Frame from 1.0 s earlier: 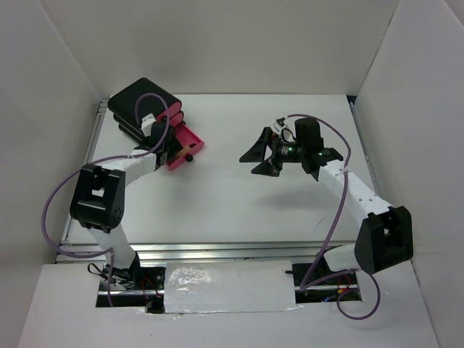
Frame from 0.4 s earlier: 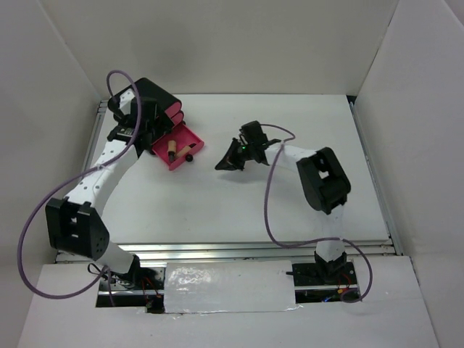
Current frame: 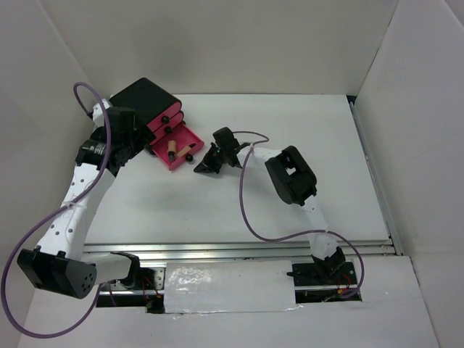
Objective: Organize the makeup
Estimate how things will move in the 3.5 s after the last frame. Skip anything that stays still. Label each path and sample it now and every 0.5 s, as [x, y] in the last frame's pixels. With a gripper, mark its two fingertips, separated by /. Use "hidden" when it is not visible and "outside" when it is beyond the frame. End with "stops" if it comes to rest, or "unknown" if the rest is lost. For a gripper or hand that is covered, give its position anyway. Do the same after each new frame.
pink drawer with black knob: [177, 146] [170, 139] [165, 134] [161, 129] stops
tan foundation bottle with black cap: [172, 150] [167, 145] [161, 141] hidden hidden hidden hidden hidden
slim beige makeup tube: [186, 150] [179, 143] [173, 137] hidden hidden hidden hidden hidden
robot's left gripper: [127, 152]/[148, 135] [124, 156]/[147, 140] [126, 163]/[149, 149] [129, 165]/[152, 151] [127, 168]/[150, 154] [127, 157]/[152, 144] [115, 125]/[142, 115] [113, 147]/[141, 136]
robot's right gripper: [196, 170]/[196, 170] [188, 153]/[188, 153] [180, 139]/[180, 140] [177, 132]/[177, 133] [172, 130]/[172, 132] [201, 125]/[204, 140] [264, 89]/[288, 102] [339, 135]/[370, 147]

